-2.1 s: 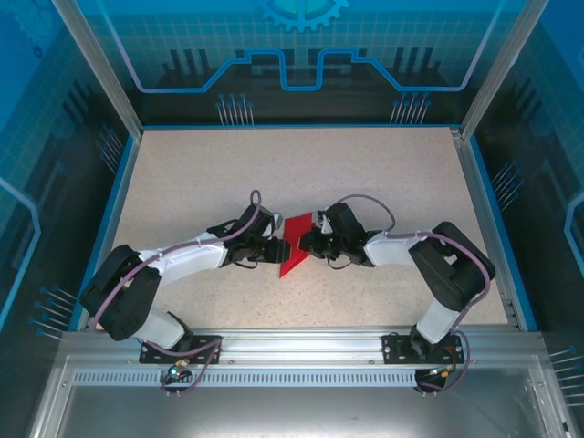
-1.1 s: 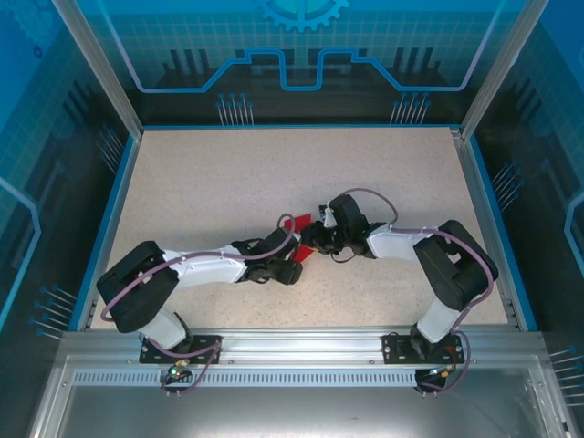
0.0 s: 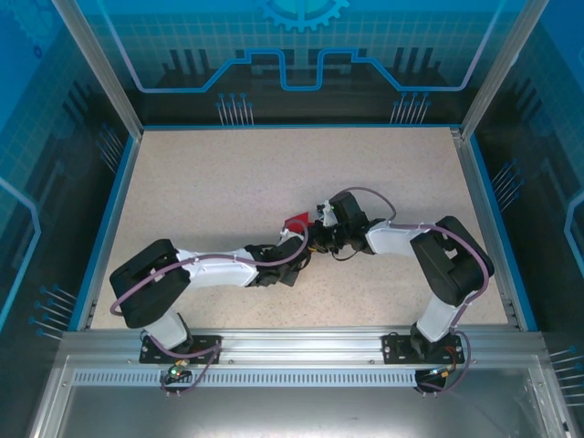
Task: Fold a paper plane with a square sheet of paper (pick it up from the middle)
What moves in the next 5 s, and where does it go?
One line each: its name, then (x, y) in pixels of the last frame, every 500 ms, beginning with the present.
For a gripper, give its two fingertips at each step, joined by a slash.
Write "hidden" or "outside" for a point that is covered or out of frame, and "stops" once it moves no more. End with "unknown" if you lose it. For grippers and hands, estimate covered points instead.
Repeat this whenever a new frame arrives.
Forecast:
robot's right gripper: (299, 242)/(301, 244) (299, 241)/(301, 242) (299, 241)/(300, 241) (299, 241)/(300, 241) (299, 241)/(300, 242) (304, 235)/(310, 239) (311, 229)/(320, 233) (295, 244)/(298, 245) (286, 241)/(288, 242) stops

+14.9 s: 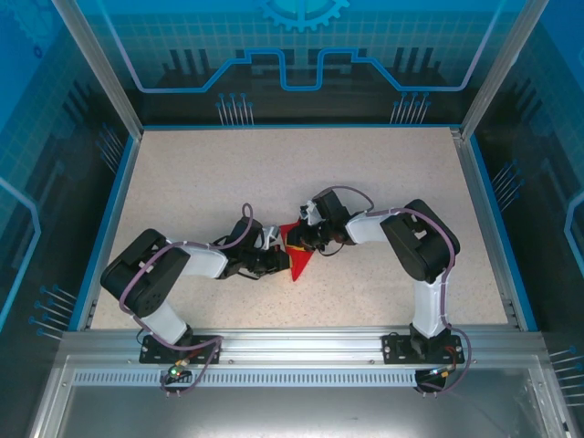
robot's left gripper: (291, 265)/(292, 265) (285, 258)/(289, 257) (279, 250)/(280, 250) (292, 252)/(294, 252) (298, 258)/(299, 257) (293, 257)/(296, 256) (294, 262)/(297, 261) (298, 267)/(300, 266) (300, 268)/(302, 267) (303, 272)/(305, 271) (304, 274)/(305, 274)

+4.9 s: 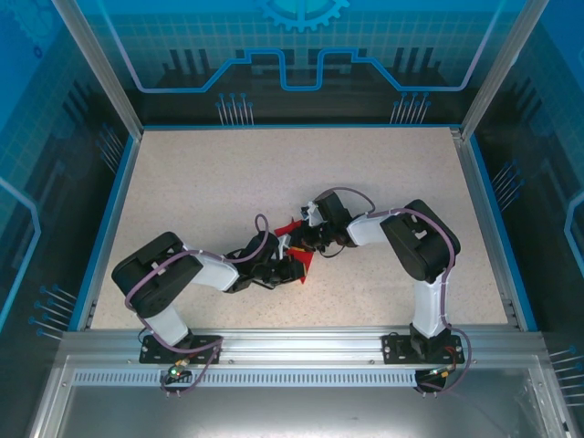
robot's left gripper: (304, 274)/(305, 274) (305, 275)/(305, 275) (304, 281)/(305, 280) (299, 289)/(300, 289) (250, 256)/(253, 255) (261, 256)/(264, 254) (287, 265)/(289, 264) (293, 264)/(295, 263) (288, 269)/(289, 268) stops

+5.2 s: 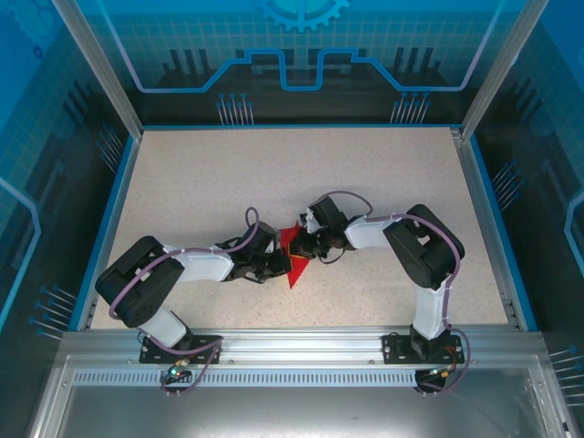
robot's left gripper: (289, 269)/(289, 269) (289, 269)/(289, 269) (289, 269)/(290, 268) (289, 268)/(290, 268) (289, 268)/(290, 268) (289, 267)/(290, 267) (288, 268)/(289, 268) (285, 271)/(285, 271) (277, 274)/(280, 274) (291, 256)/(294, 254) (294, 259)/(296, 257)
robot's right gripper: (290, 253)/(290, 253) (292, 239)/(293, 239) (293, 236)/(294, 236) (293, 230)/(294, 231) (295, 224)/(297, 225) (296, 218)/(298, 219) (304, 212)/(307, 213) (287, 240)/(288, 241) stops

